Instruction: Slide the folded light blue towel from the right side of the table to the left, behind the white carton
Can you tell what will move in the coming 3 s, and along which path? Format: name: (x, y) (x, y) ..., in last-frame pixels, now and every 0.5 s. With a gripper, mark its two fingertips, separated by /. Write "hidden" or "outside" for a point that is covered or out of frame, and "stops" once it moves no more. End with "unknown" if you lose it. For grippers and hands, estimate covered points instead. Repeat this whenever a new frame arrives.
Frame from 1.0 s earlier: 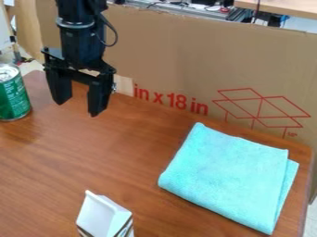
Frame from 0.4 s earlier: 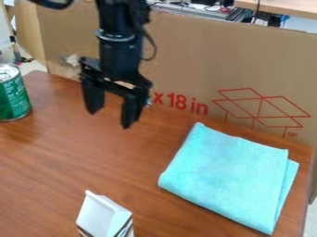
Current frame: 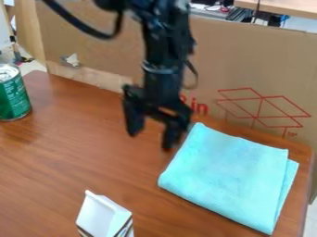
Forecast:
folded light blue towel: (231, 176) (231, 176) (231, 176) (225, 174) (192, 162) (165, 152) (107, 138)
black robot gripper: (133, 136)/(166, 150) (184, 150)/(218, 168) (191, 166)/(226, 184) (186, 176)/(219, 194) (147, 159)/(174, 174) (122, 144)/(147, 161) (66, 134)/(91, 148)

